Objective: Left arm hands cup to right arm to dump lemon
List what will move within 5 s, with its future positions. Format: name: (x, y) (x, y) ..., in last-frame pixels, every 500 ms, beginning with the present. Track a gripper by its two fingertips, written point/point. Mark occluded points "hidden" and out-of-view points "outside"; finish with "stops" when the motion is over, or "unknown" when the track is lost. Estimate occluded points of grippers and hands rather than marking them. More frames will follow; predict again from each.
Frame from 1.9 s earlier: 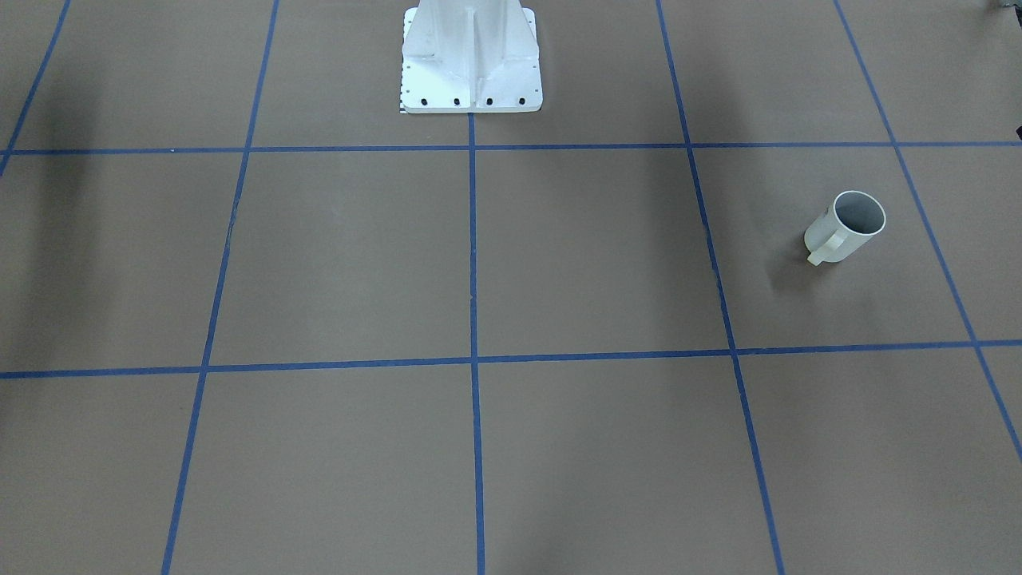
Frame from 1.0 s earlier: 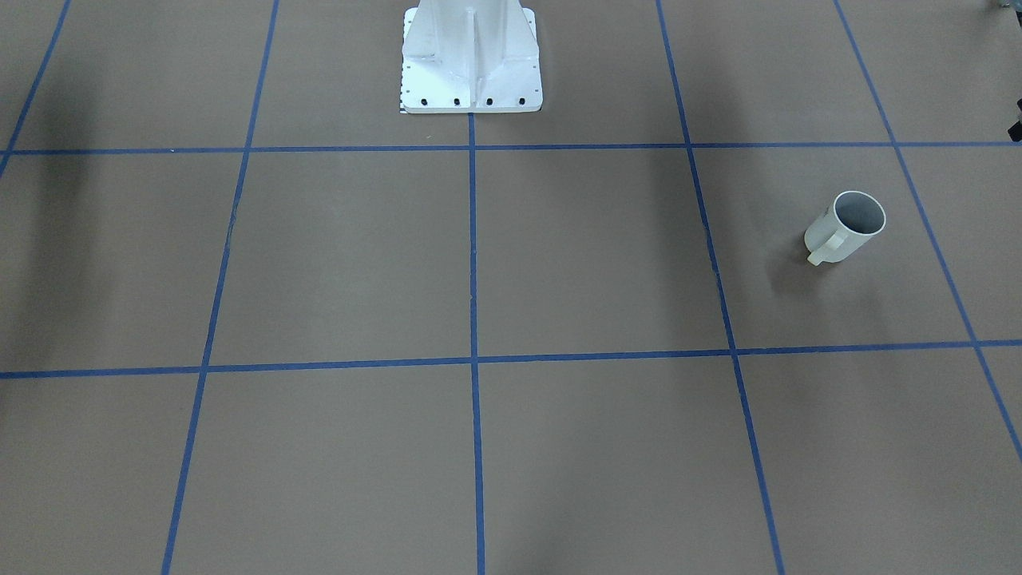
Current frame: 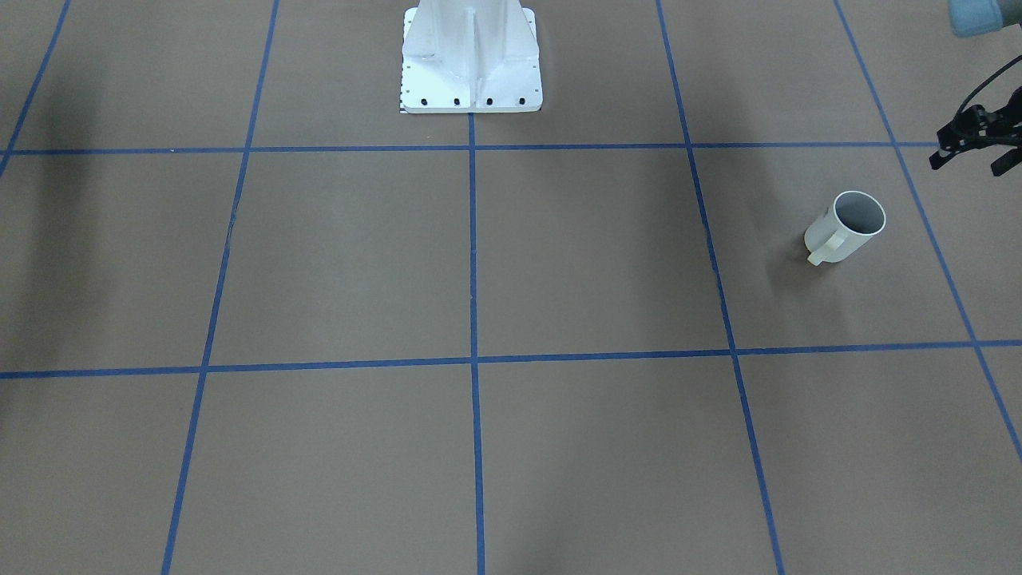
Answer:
white mug: (845, 227) (844, 226) (841, 225) (838, 224) (801, 217) (714, 200) (627, 184) (571, 204) (517, 228) (471, 251) (470, 262)
robot's left gripper: (954, 183)/(898, 176) (921, 211)/(866, 206) (912, 226)/(860, 220) (890, 227)/(860, 224) (855, 213)/(853, 212) (803, 184)/(801, 184) (666, 167)/(664, 168) (572, 175)/(569, 176) (500, 193)/(498, 194) (501, 214)/(498, 216) (499, 227)/(497, 229)
robot's right gripper: outside outside outside outside outside outside (26, 196)/outside (169, 216)/(107, 260) (281, 222)/(220, 263) (381, 191)/(322, 226) (449, 155)/(391, 185)

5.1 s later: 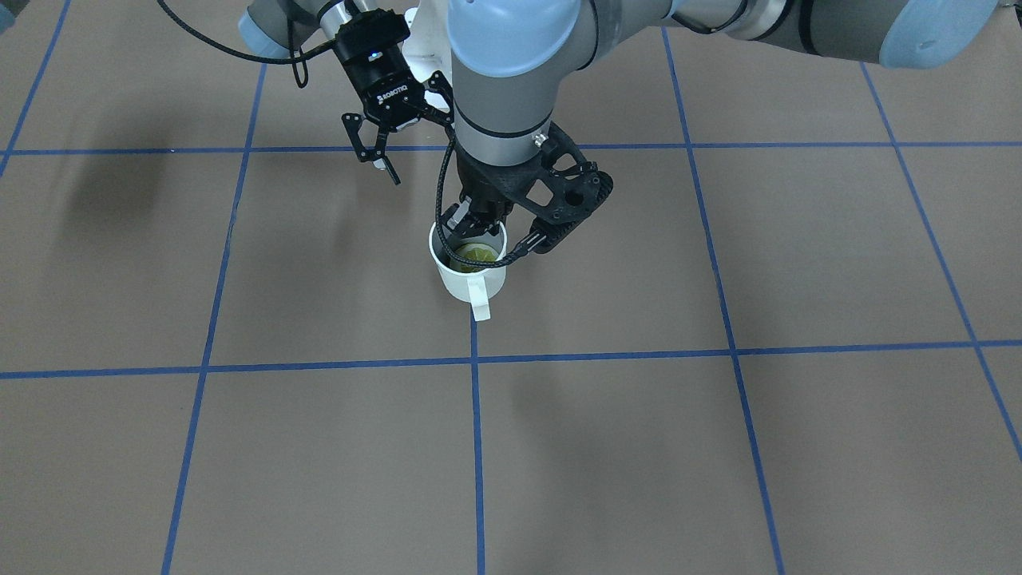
white mug: (470, 265) (454, 244) (438, 223) (433, 211) (432, 202) (429, 195) (426, 191) (425, 188) (424, 187) (414, 189) (391, 195)
yellow-green lemon: (474, 257) (458, 237) (443, 217) (439, 206) (438, 197) (436, 191) (432, 186) (431, 184) (429, 183) (419, 186) (397, 195)
robot's left gripper: (495, 225)/(492, 227) (473, 206)/(471, 208) (461, 185)/(458, 187) (464, 174)/(462, 176) (461, 165)/(459, 166) (454, 156)/(452, 158) (452, 154)/(450, 155) (450, 151)/(448, 153) (448, 150)/(446, 152) (449, 149)/(444, 153) (471, 108)/(416, 142)
robot's right gripper: (460, 154)/(401, 183) (471, 155)/(407, 181) (473, 162)/(406, 186) (467, 169)/(399, 193) (466, 172)/(397, 196) (467, 180)/(399, 203) (464, 184)/(395, 207) (464, 189)/(395, 211) stops

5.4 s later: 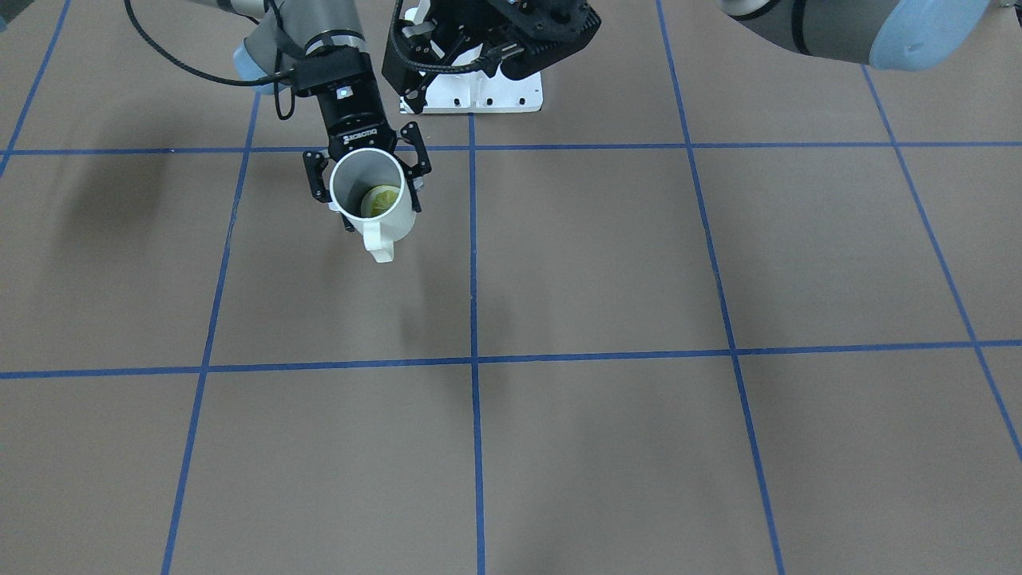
white mug: (374, 200) (175, 225) (43, 241) hidden hidden hidden hidden hidden hidden hidden hidden
robot's right gripper: (412, 212)/(350, 230) (224, 239)/(164, 258) (8, 255)/outside outside outside outside outside outside outside outside outside

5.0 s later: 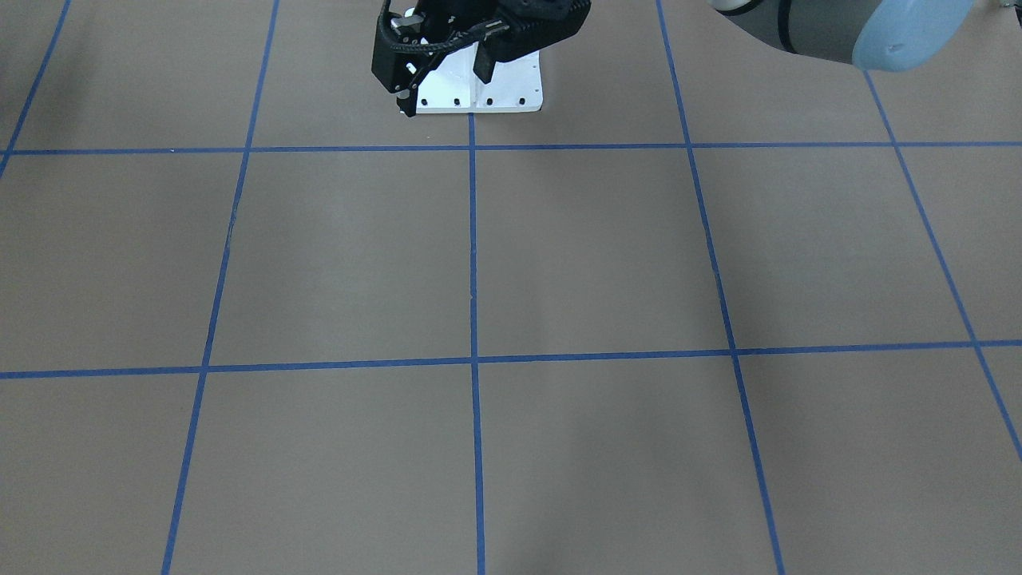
white mug: hidden hidden hidden hidden hidden hidden (234, 317) (380, 236) (396, 218) (401, 211) (401, 209)
robot's left gripper: (480, 80)/(410, 109) (482, 82)/(413, 111) (483, 83)/(415, 113) (484, 85)/(416, 115) (486, 87)/(418, 115) (481, 105)/(414, 135) (478, 130)/(412, 164) (461, 137)/(396, 172) (453, 136)/(394, 167) (447, 149)/(410, 169) (441, 158)/(417, 172)
robot's right gripper: outside outside outside outside outside (23, 374)/(3, 384) (288, 334)/(228, 342) (420, 255)/(355, 261) (438, 234)/(374, 239) stops

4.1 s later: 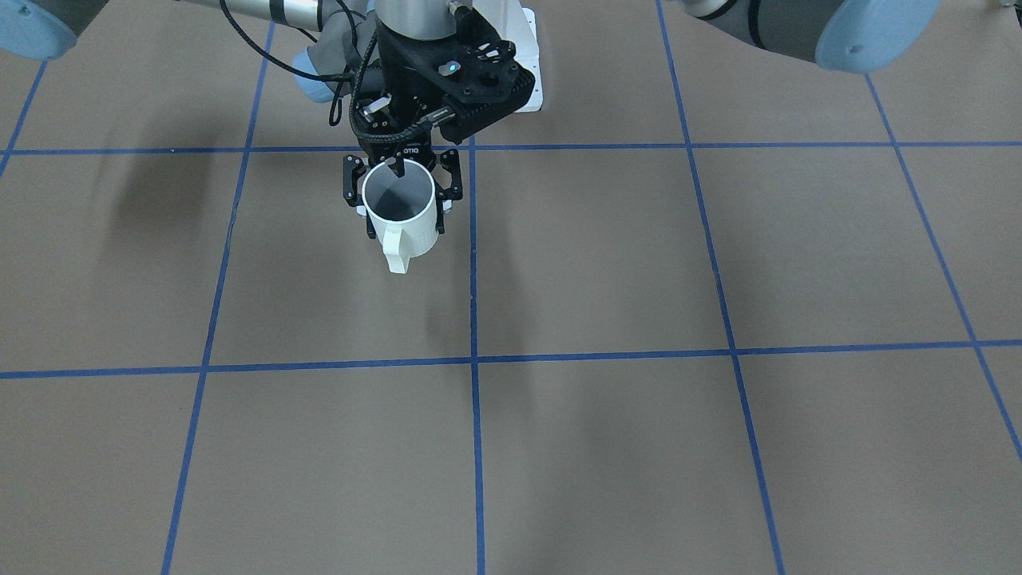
white mug: (401, 212) (401, 210) (401, 208) (401, 206) (401, 204) (401, 203) (396, 196) (401, 189) (515, 179) (619, 194) (726, 199)
robot's left gripper: (454, 139)/(398, 169) (442, 153)/(414, 169) (441, 158)/(417, 173) (439, 160)/(418, 172) (439, 161)/(419, 173) (429, 165)/(424, 167) (425, 163)/(422, 165) (427, 151)/(424, 152) (540, 151)/(538, 152) (676, 179)/(673, 179) (810, 187)/(808, 187)
robot's right gripper: (438, 232)/(374, 237) (439, 230)/(375, 235) (440, 227)/(376, 232) (440, 224)/(376, 230) (439, 223)/(374, 229) (439, 221)/(374, 227) (438, 223)/(367, 229) (433, 240)/(365, 243) (395, 256)/(326, 266) (281, 275)/(208, 295) (87, 260)/(7, 286)

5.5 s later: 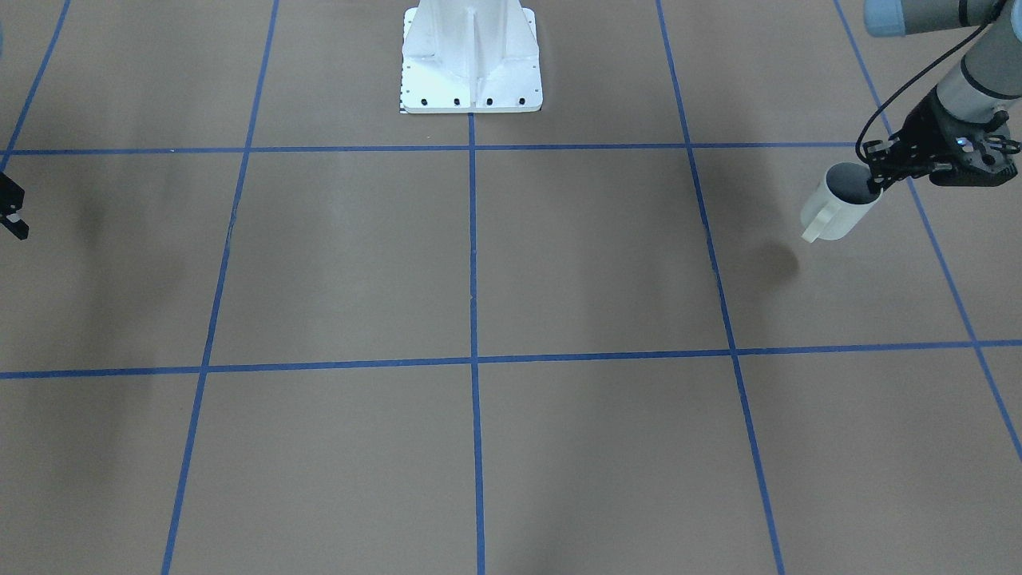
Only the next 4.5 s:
white mug: (840, 201) (838, 212) (836, 223) stops
robot's left gripper: (880, 199)/(878, 199) (871, 213)/(869, 213) (884, 214)/(863, 211) (1001, 166)/(943, 159) outside/(969, 115) outside/(978, 101) outside/(992, 135) outside/(977, 139) stops
robot's right gripper: (9, 231)/outside outside outside outside outside outside outside outside stops

